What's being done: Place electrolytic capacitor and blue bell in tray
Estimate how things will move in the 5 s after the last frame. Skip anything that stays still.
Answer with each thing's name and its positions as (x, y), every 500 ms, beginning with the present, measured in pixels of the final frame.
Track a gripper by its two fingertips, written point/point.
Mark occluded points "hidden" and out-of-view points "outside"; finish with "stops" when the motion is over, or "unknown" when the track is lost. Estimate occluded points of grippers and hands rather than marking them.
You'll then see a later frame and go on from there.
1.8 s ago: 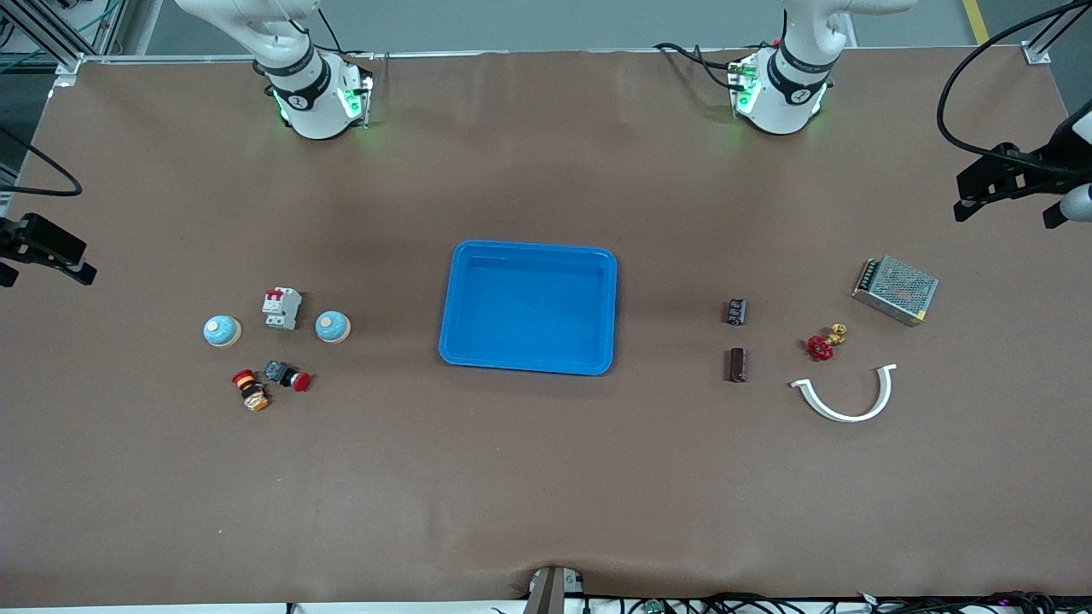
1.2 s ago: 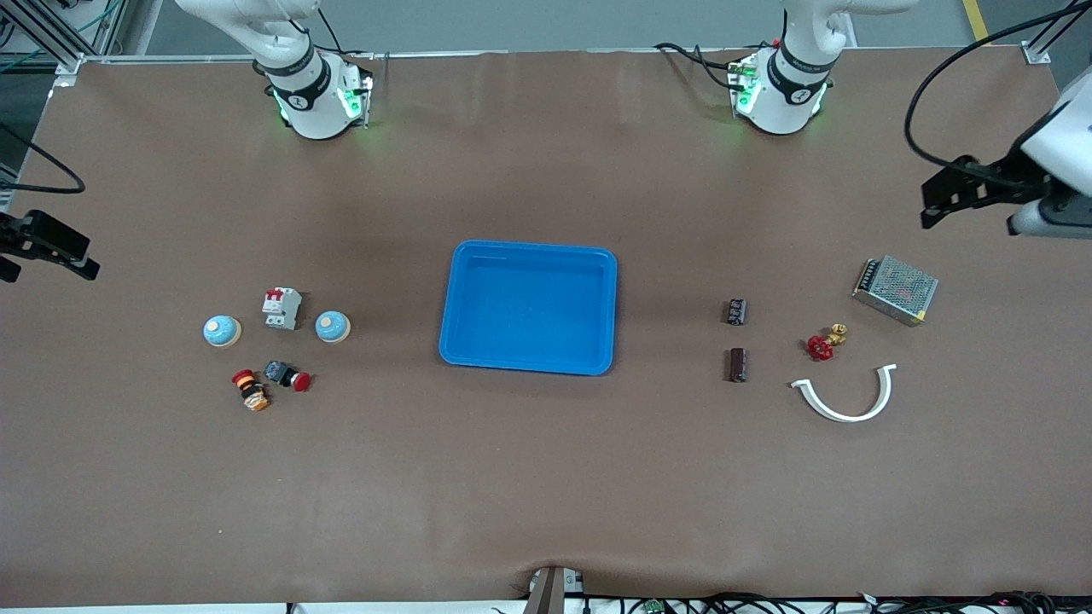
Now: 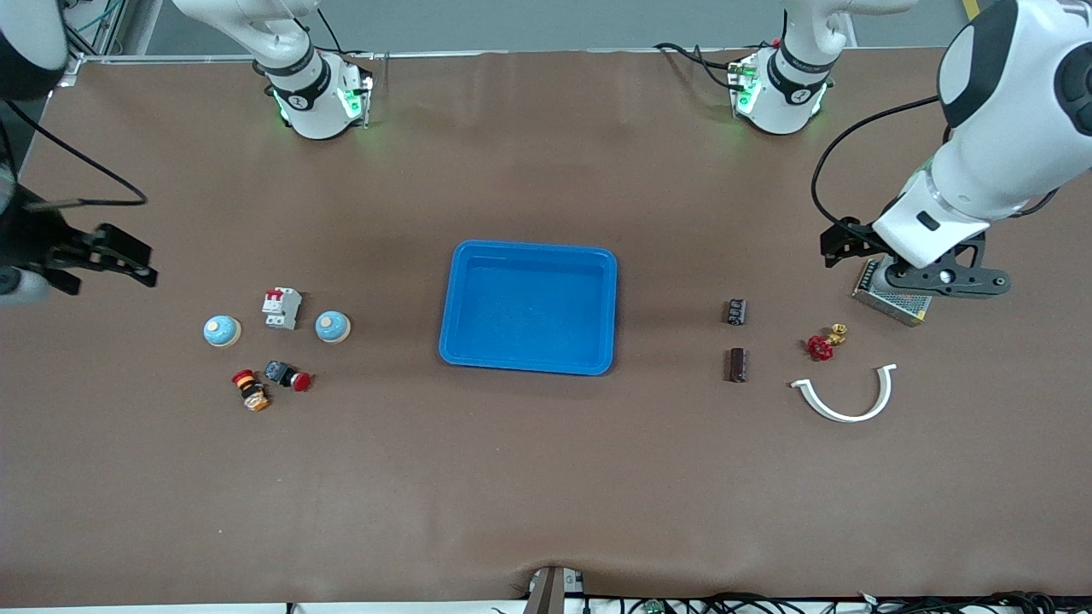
robot's left gripper: (829, 263)/(894, 267) (800, 262)/(861, 267) (774, 264)/(829, 268) (755, 272)/(807, 276) (734, 288)/(783, 291) (720, 296)/(764, 300) (715, 302)/(758, 309) (712, 307)/(754, 314) (712, 308)/(755, 315) (721, 313)/(747, 317) (729, 316)/(745, 319)
robot's right gripper: (83, 289)/(153, 281) (177, 315)/(240, 303) (232, 321)/(290, 312) (251, 328)/(304, 320) (259, 330)/(309, 322) (269, 323)/(318, 314) (283, 321)/(329, 311) (294, 331)/(339, 321) (300, 329)/(344, 319) stops

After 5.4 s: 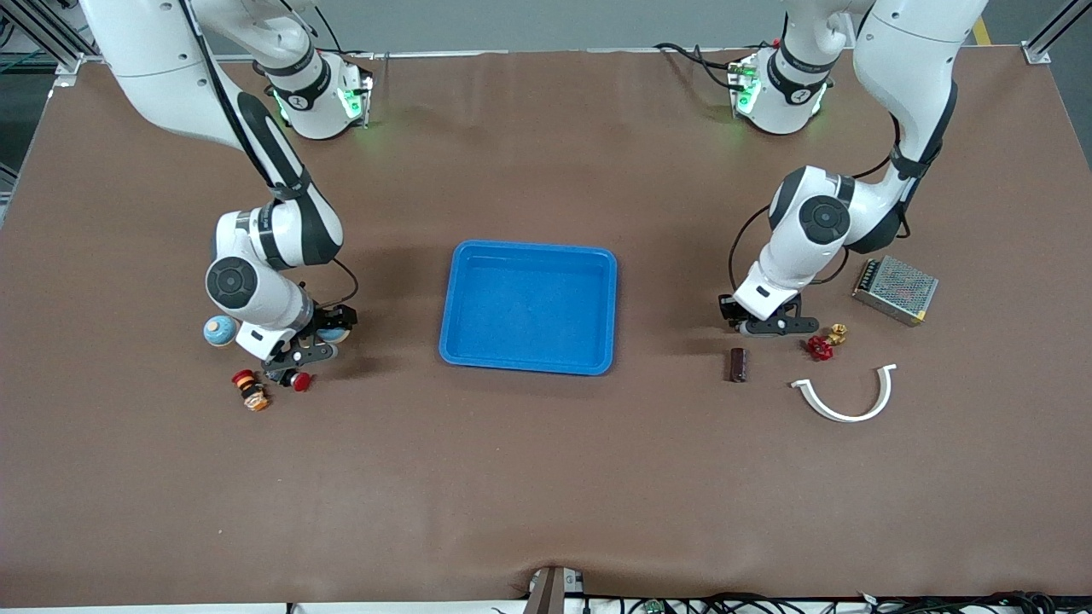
blue bell: (333, 326) (333, 326) (333, 326) (333, 326) (333, 326) (336, 325) (376, 312) (454, 284) (484, 273) stops
black electrolytic capacitor: hidden hidden (694, 313) (658, 305) (622, 297) (592, 291) (579, 292) (577, 296) stops
robot's left gripper: (732, 323)/(747, 323) (722, 321)/(733, 312) (687, 324)/(693, 311) (660, 327)/(661, 312) (619, 308)/(619, 293) (586, 294)/(585, 280) (578, 301)/(579, 287) (577, 306)/(577, 292) stops
robot's right gripper: (304, 335)/(347, 326) (305, 334)/(347, 324) (306, 332)/(348, 323) (307, 332)/(349, 322) (316, 329)/(345, 322) (320, 325)/(348, 318) (350, 315)/(380, 313) (441, 274)/(471, 277) (475, 263)/(504, 266) (473, 271)/(502, 274) (474, 275)/(502, 279)

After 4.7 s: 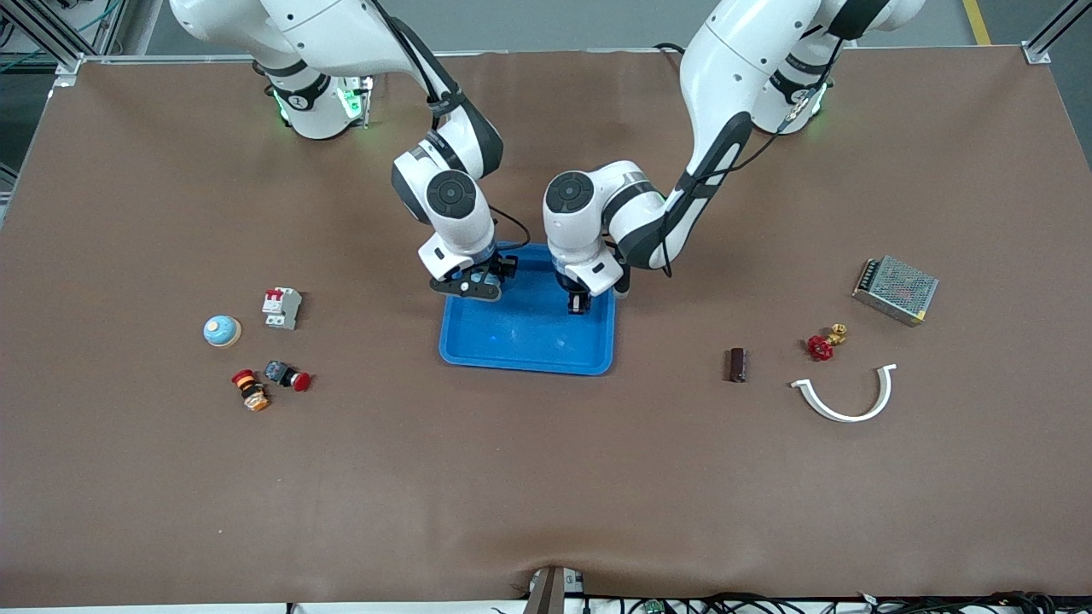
robot's left gripper: (579, 310)/(580, 296) (577, 311)/(578, 297) (575, 313)/(577, 296) (573, 322)/(576, 284) (574, 322)/(577, 283) (573, 325)/(576, 286) (574, 323)/(577, 283) (581, 323)/(586, 281) (608, 330)/(618, 286) (637, 343)/(651, 297) (677, 344)/(699, 297)
robot's right gripper: (473, 273)/(501, 277) (473, 274)/(503, 278) (457, 263)/(500, 269) (442, 260)/(487, 268) (428, 261)/(475, 264) (359, 261)/(411, 259) (277, 285)/(330, 275) (211, 302)/(261, 288) (189, 325)/(236, 306) (183, 331)/(227, 309) (192, 333)/(234, 311)

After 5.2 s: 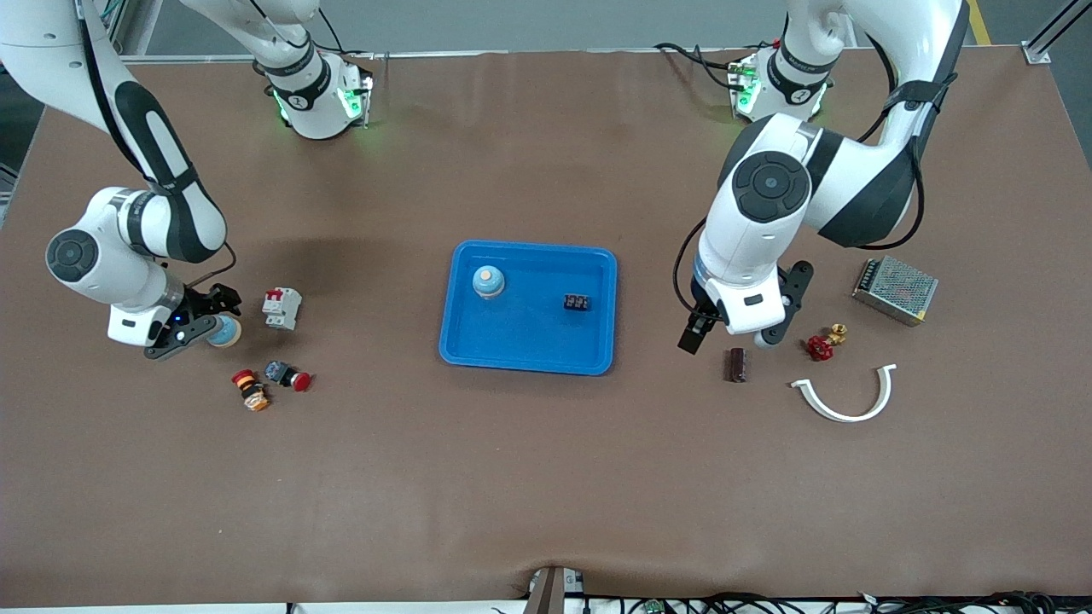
blue bell: (222, 331) (222, 331) (222, 331) (222, 331) (222, 331) (222, 331) (221, 332) (221, 336) (228, 345) (292, 342) (384, 323)
robot's left gripper: (690, 343)/(714, 297) (704, 336)/(738, 295) (706, 329)/(758, 310) (716, 347)/(770, 337) (726, 346)/(780, 345) (722, 349)/(773, 350) (727, 347)/(777, 351) (722, 349)/(770, 354) (714, 355)/(760, 361) (722, 357)/(768, 364) (723, 358)/(768, 365)
robot's right gripper: (193, 335)/(234, 313) (198, 338)/(238, 315) (198, 339)/(238, 317) (199, 339)/(239, 317) (197, 342)/(237, 320) (197, 343)/(236, 321) (205, 341)/(233, 325) (206, 344)/(234, 328) (207, 353)/(235, 336) (280, 344)/(315, 334) (371, 322)/(407, 319)

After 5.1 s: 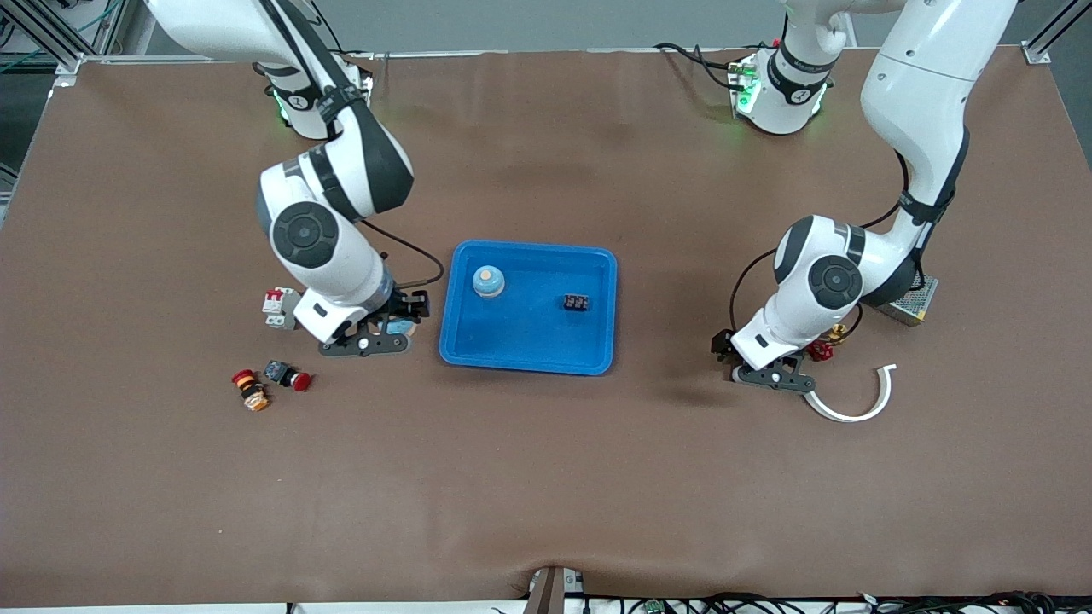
blue bell: (398, 321) (427, 322) (456, 324) (480, 326) stops
dark brown electrolytic capacitor: hidden hidden hidden hidden hidden hidden hidden hidden (729, 367) (706, 363) (664, 349)
robot's left gripper: (722, 358)/(767, 366) (718, 359)/(763, 367) (719, 359)/(763, 367) (717, 360)/(762, 369) (719, 361)/(762, 370) (727, 366)/(744, 368) (730, 367)/(745, 369) (739, 373)/(754, 371) (729, 375)/(740, 367) (700, 371)/(708, 360) (659, 356)/(664, 342)
robot's right gripper: (380, 320)/(416, 318) (404, 330)/(439, 329) (447, 325)/(479, 327) (461, 322)/(492, 324) (466, 323)/(497, 325) (467, 323)/(497, 325) (459, 320)/(502, 323) (400, 279)/(453, 275) (273, 225)/(336, 222) (162, 224)/(227, 224) (81, 246)/(150, 245)

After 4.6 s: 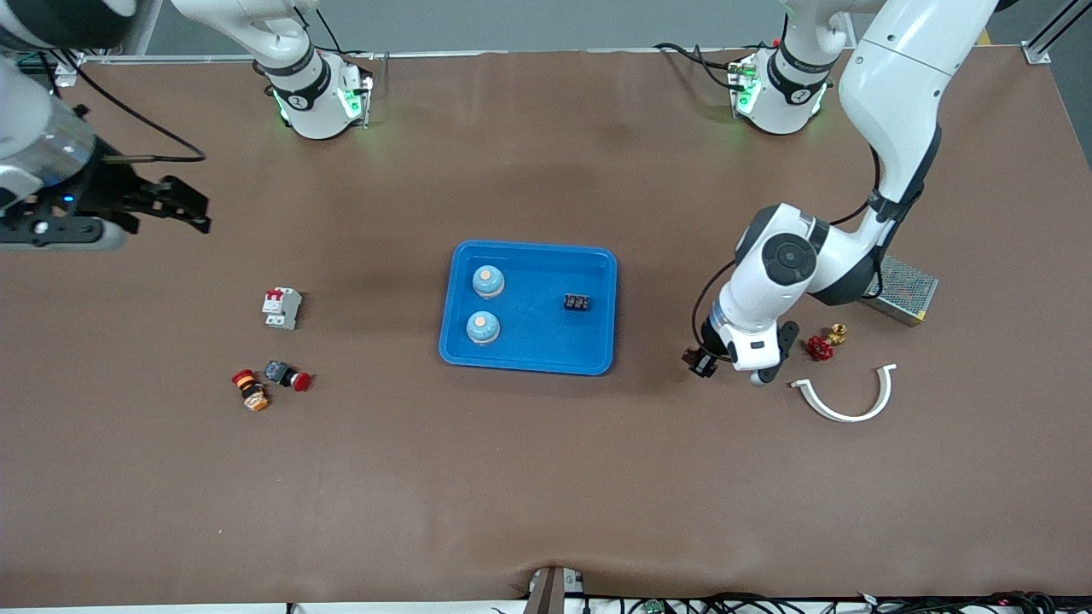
dark brown electrolytic capacitor: (701, 362) (657, 346) (634, 339) (611, 333) (585, 333) (577, 332) stops
robot's left gripper: (694, 370)/(701, 358) (653, 355)/(657, 341) (631, 349)/(633, 335) (609, 341)/(609, 326) (584, 339)/(583, 325) (573, 336)/(573, 323) (571, 339)/(571, 325) (570, 342)/(570, 329) (570, 344)/(571, 329) (569, 356)/(570, 317) (574, 358)/(577, 316)
robot's right gripper: (142, 228)/(207, 227) (79, 250)/(148, 249) (73, 255)/(142, 255) (71, 255)/(141, 255) (63, 254)/(132, 256) (61, 257)/(130, 259) (58, 258)/(128, 258) (52, 257)/(122, 258) (46, 256)/(116, 257) (39, 255)/(110, 257) (35, 254)/(106, 256)

